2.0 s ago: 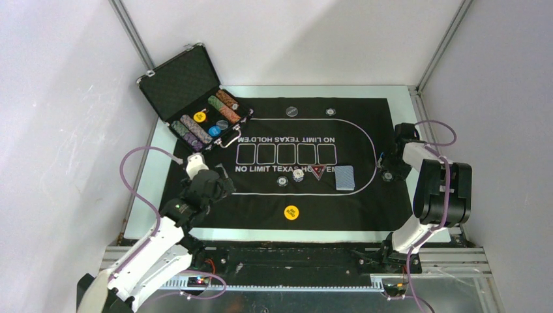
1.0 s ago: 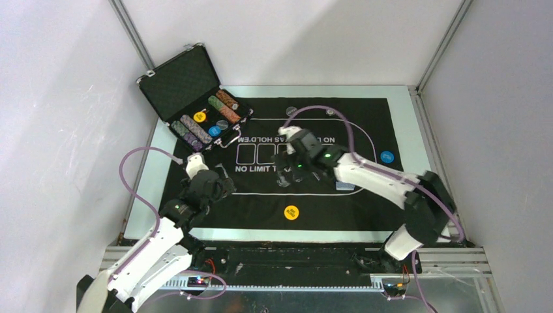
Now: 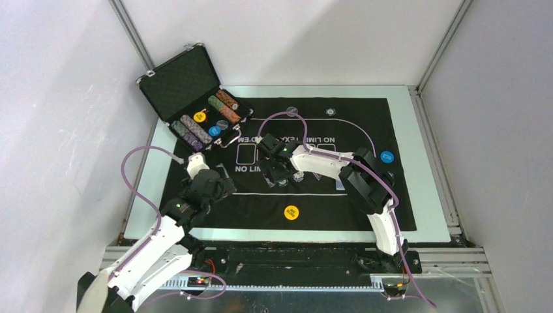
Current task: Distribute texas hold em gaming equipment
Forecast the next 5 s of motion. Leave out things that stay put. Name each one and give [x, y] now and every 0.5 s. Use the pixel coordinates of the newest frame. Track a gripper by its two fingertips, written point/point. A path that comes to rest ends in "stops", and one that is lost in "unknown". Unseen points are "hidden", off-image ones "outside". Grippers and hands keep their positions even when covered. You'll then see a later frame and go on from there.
green and white poker chips: [283, 182] [283, 182] [283, 182] hidden hidden hidden [313, 208] stops
right gripper: [270, 187]/[288, 182] [273, 186]/[288, 181] [276, 187]/[288, 183] [280, 189]/[291, 186] [286, 193]/[296, 189] [304, 209]/[317, 206] [301, 208]/[321, 204] [279, 200]/[300, 193] [270, 191]/[289, 185] [273, 189]/[288, 184] [275, 188]/[288, 184]

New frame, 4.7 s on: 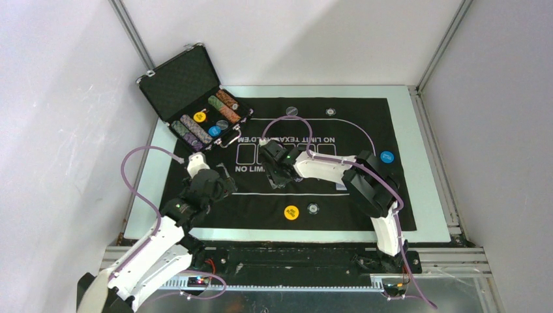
left gripper: [219, 164]/[236, 189] [219, 164]/[235, 189] [219, 164]/[235, 189] [221, 164]/[238, 189] [275, 167]/[275, 194] [294, 167]/[289, 193] [300, 171]/[292, 191] [299, 175]/[293, 191] [299, 178]/[293, 191] [295, 181]/[290, 193] [292, 184]/[288, 194]
right gripper: [274, 188]/[288, 184] [275, 188]/[288, 184] [278, 188]/[291, 185] [279, 194]/[298, 189] [322, 190]/[334, 189] [336, 193]/[347, 190] [341, 195]/[352, 192] stops

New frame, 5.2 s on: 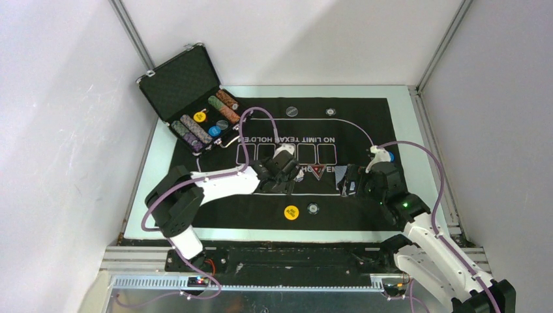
left gripper: [291, 184]/[288, 195] [285, 183]/[281, 194] [280, 182]/[277, 193] [278, 182]/[276, 192] [278, 182]/[276, 194] [307, 198]/[304, 207] [317, 202]/[314, 212] [318, 203]/[313, 212] [311, 198]/[307, 207] stops

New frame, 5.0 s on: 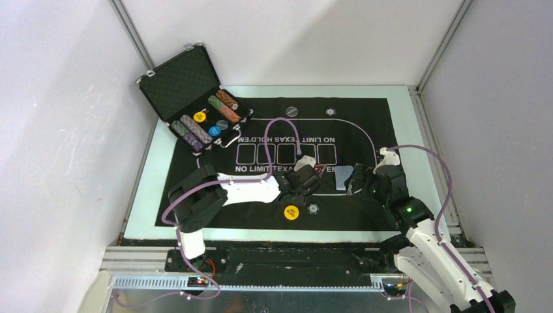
left gripper: [308, 198]/[303, 207] [309, 200]/[303, 208] [310, 200]/[301, 208] [285, 172]/[283, 196] [243, 168]/[252, 194] [234, 168]/[246, 194] [235, 168]/[247, 193] [229, 166]/[243, 191] stops
right gripper: [348, 195]/[359, 192] [349, 195]/[359, 192] [349, 195]/[359, 192] [332, 205]/[346, 207] [317, 210]/[327, 214] [312, 208]/[319, 214] [310, 201]/[317, 208] [296, 180]/[311, 180] [286, 177]/[306, 172] [288, 181]/[306, 176] [291, 180]/[304, 176]

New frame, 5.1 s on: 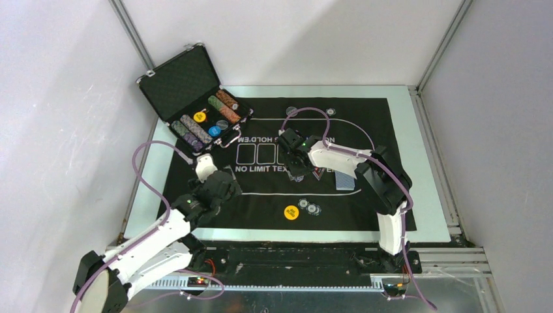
white and purple poker chips: [298, 175] [298, 175] [298, 171] [316, 145] [335, 119] [344, 113] stops
right gripper: [291, 180]/[304, 176] [292, 179]/[304, 176] [293, 175]/[305, 171] [310, 146]/[322, 146] [328, 117]/[340, 120] [337, 111]/[349, 114] [337, 111]/[350, 114] [335, 109]/[353, 112] [321, 123]/[340, 124] [298, 151]/[316, 146] [284, 172]/[304, 166]

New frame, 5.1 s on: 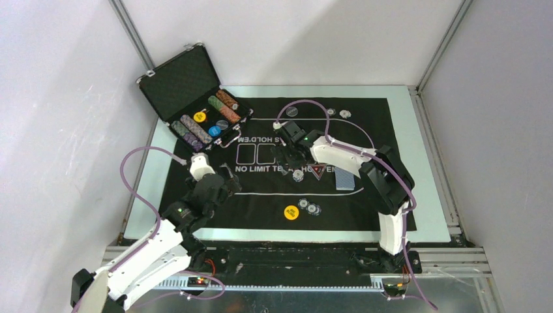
white and purple poker chips: [298, 176] [298, 176] [298, 176] [298, 176] [298, 176] [299, 174] [299, 171] hidden hidden [385, 195] [386, 194]
right gripper: [283, 174]/[303, 169] [288, 176]/[306, 172] [290, 179]/[305, 176] [292, 179]/[304, 176] [292, 179]/[304, 176] [293, 177]/[305, 174] [297, 175]/[309, 171] [320, 175]/[332, 171] [347, 181]/[359, 182] [376, 189]/[389, 197] [377, 186]/[395, 198]

